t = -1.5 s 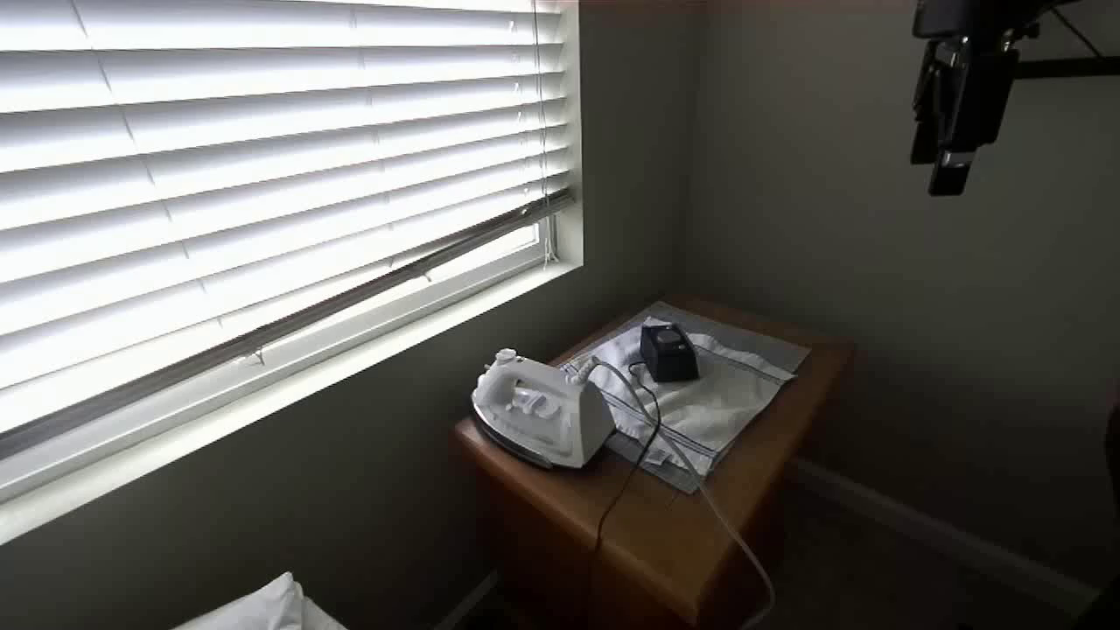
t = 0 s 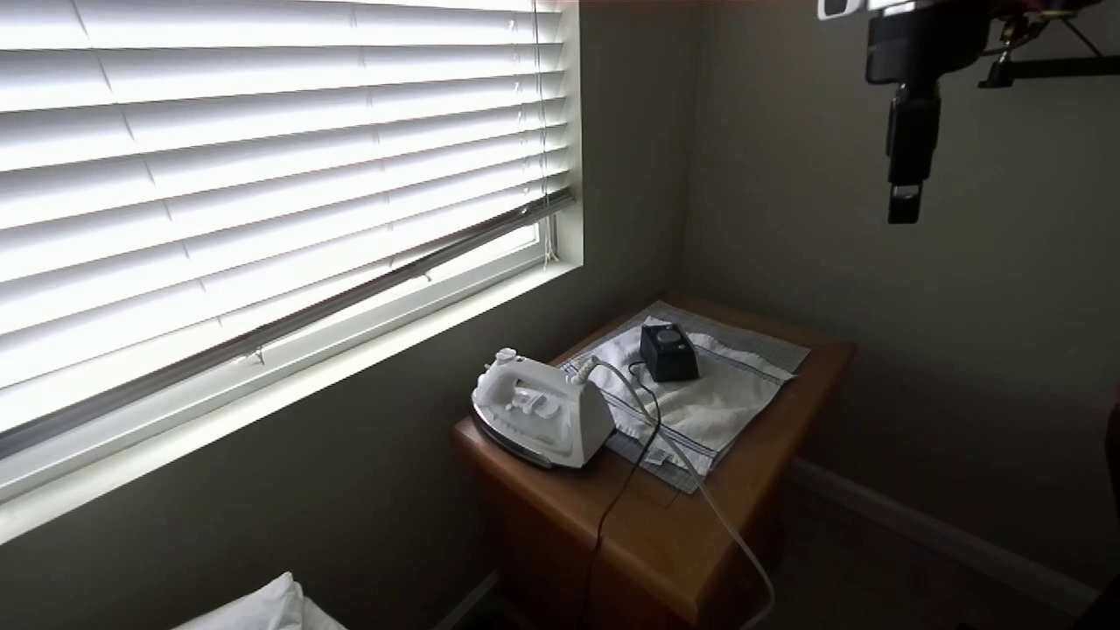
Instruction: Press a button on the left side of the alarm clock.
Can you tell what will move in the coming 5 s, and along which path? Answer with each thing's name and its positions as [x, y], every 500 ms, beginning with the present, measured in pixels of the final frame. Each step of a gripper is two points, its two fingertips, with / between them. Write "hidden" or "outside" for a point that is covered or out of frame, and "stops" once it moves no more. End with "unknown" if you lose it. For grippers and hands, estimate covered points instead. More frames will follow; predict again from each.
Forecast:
gripper: [904, 190]/[902, 220] [851, 242]/[836, 258] [787, 279]/[787, 279] [767, 288]/[767, 288] [766, 287]/[766, 288] [726, 317]/[725, 318] [719, 348]/[718, 348] [709, 337]/[709, 338] [705, 340]/[704, 341] [697, 341]/[697, 342] [693, 346]/[693, 347]

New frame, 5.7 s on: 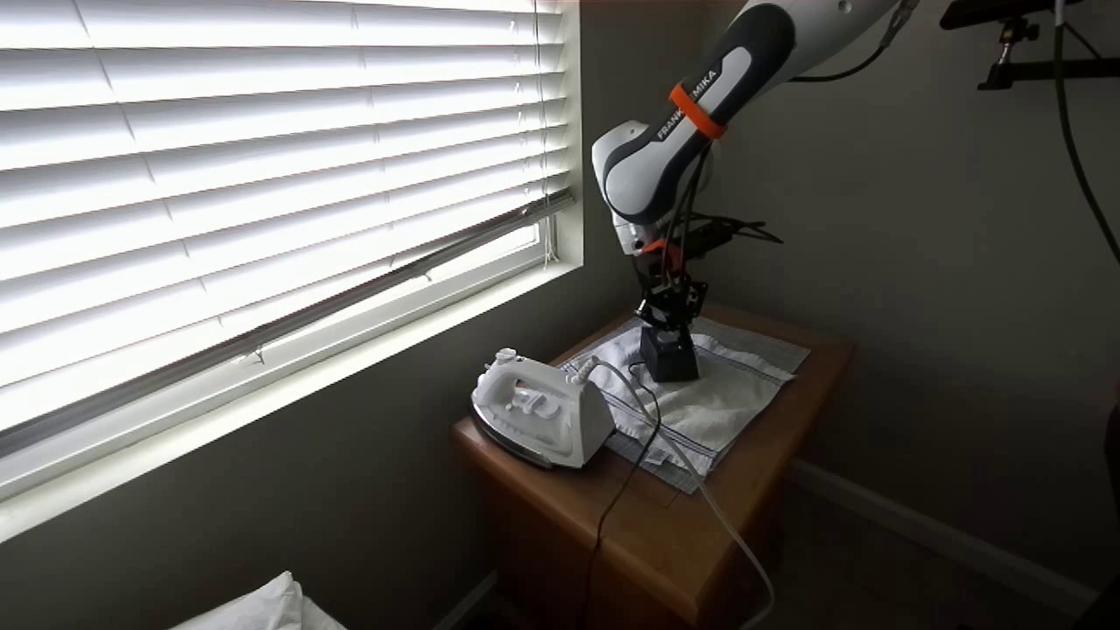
gripper: [689, 346]/[688, 346] [689, 348]/[689, 348] [687, 348]/[687, 348] [692, 350]/[691, 350] [712, 352]/[712, 352] [706, 340]/[706, 340] [703, 341]/[703, 341] [691, 345]/[691, 345] [692, 346]/[692, 346] [701, 355]/[701, 355] [703, 361]/[703, 361]

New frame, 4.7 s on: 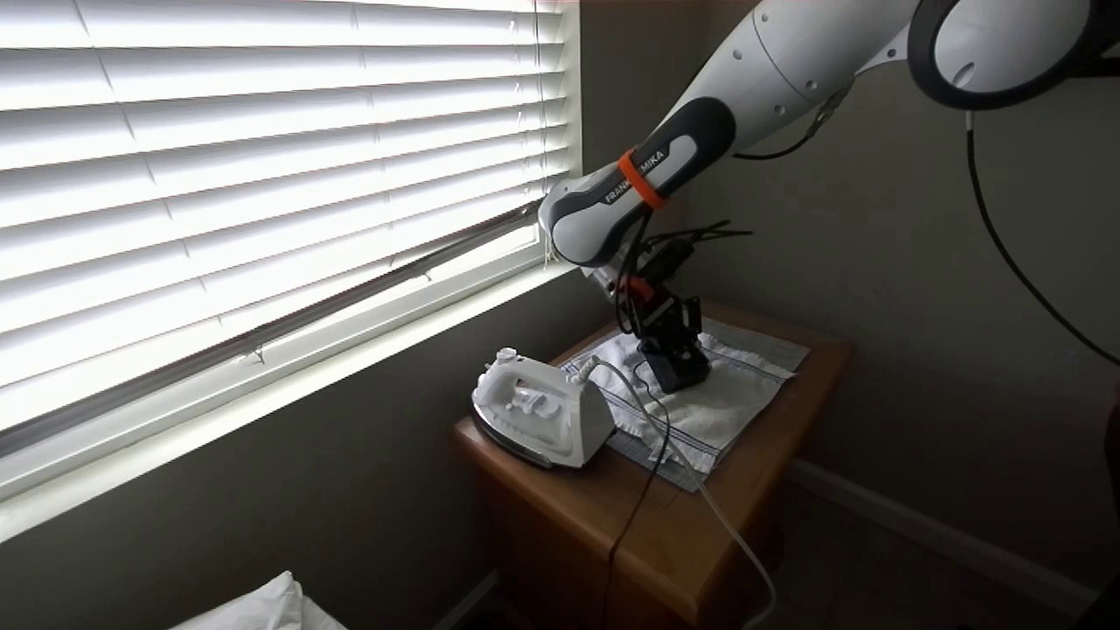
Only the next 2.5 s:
gripper: [705, 363]/[705, 364] [699, 354]/[699, 355] [673, 330]/[673, 330] [657, 304]/[651, 309] [663, 264]/[646, 282] [702, 236]/[699, 257]

